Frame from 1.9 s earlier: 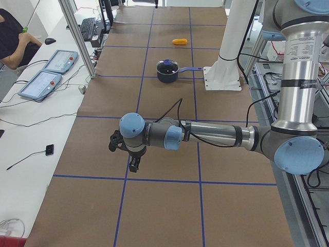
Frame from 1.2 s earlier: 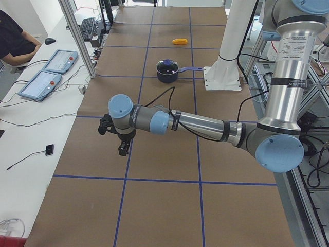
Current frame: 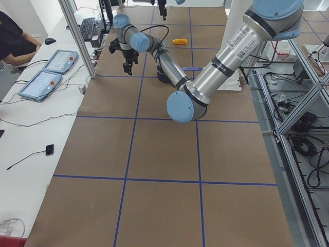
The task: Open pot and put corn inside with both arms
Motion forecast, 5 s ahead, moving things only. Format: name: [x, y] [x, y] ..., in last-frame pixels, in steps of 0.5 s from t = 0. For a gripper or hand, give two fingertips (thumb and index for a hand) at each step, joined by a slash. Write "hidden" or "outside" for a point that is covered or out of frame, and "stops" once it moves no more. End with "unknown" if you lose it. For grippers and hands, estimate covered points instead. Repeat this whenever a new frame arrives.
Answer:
robot's left gripper: [130, 75]/[136, 65] [142, 65]/[148, 57] [151, 63]/[158, 55] [157, 62]/[164, 55] [160, 62]/[167, 55] [161, 63]/[169, 55] [166, 64]/[173, 57] [169, 66]/[176, 59] [168, 67]/[176, 60] [168, 66]/[175, 60] [166, 65]/[173, 59]
robot's right gripper: [165, 20]/[162, 16] [175, 29]/[173, 24] [178, 33]/[176, 28] [180, 38]/[178, 32] [181, 40]/[179, 35] [184, 43]/[182, 38] [185, 44]/[183, 39] [186, 45]/[184, 41] [185, 44]/[184, 42] [182, 42]/[181, 40] [181, 42]/[180, 40]

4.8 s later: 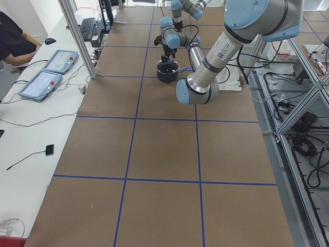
glass lid with blue knob: [168, 66] [168, 66] [168, 66] [167, 65] [165, 64] [155, 68] [146, 76] [141, 95] [141, 113] [145, 126] [146, 128]
bystander's hand: [37, 46]/[40, 46] [37, 46]/[40, 46] [37, 46]/[40, 46] [37, 46]/[40, 47] [37, 46]/[39, 48] [19, 33]/[23, 36] [1, 21]/[2, 24] outside outside outside outside
robot's left gripper: [167, 66]/[174, 59] [166, 66]/[172, 59] [166, 66]/[172, 60] [166, 66]/[170, 61] [163, 64]/[167, 59] [154, 66]/[159, 60] [143, 75]/[149, 69] [137, 93]/[143, 87] [138, 114]/[145, 107] [142, 126]/[148, 120] [143, 129]/[149, 122]
robot's right gripper: [182, 42]/[181, 39] [180, 42]/[179, 40] [177, 42]/[176, 40] [173, 42]/[173, 40] [171, 44]/[170, 42] [170, 49]/[168, 47] [169, 58]/[167, 56] [172, 61]/[168, 57] [171, 58]/[166, 54] [166, 53]/[162, 49] [166, 53]/[162, 48]

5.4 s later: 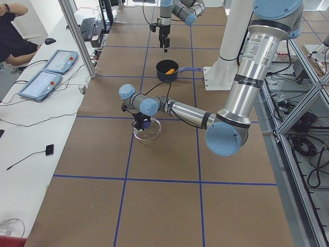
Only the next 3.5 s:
bystander's hand: outside outside [24, 33]/[28, 37] [31, 36]/[36, 38] [45, 41]/[51, 40] stops
robot's left gripper: [144, 129]/[150, 122] [141, 130]/[150, 120] [121, 133]/[131, 122] [113, 153]/[125, 139] [120, 170]/[132, 155] [125, 175]/[136, 159] [128, 177]/[139, 161] [129, 178]/[140, 162]
robot's right gripper: [166, 53]/[162, 48] [165, 52]/[161, 48] [155, 43]/[153, 38] [145, 30]/[145, 24] [143, 15]/[143, 9] [154, 7]/[155, 2] [162, 9]/[162, 4] [162, 9]/[163, 4]

